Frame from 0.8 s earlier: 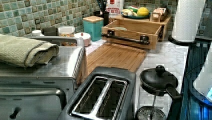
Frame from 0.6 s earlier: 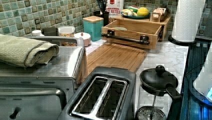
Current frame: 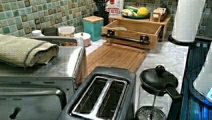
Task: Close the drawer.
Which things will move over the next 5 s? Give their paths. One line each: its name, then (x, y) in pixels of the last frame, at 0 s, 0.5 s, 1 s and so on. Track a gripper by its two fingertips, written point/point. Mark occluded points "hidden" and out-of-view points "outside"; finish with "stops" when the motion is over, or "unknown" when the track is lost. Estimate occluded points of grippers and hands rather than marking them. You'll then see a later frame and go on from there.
wooden drawer with black handle: (132, 34) (132, 34) (132, 34) (132, 34) (132, 34) (132, 34) (132, 33) (135, 31) (137, 29) (139, 28) (139, 28)
black robot gripper: (101, 15)/(103, 14) (106, 26)/(108, 26) (107, 35)/(109, 35) (107, 44)/(110, 43) (106, 50)/(109, 49) (112, 49)/(114, 48) (120, 46)/(122, 46) (124, 42)/(127, 42) (128, 37)/(130, 37) (130, 35)/(132, 35) (130, 35)/(132, 34)

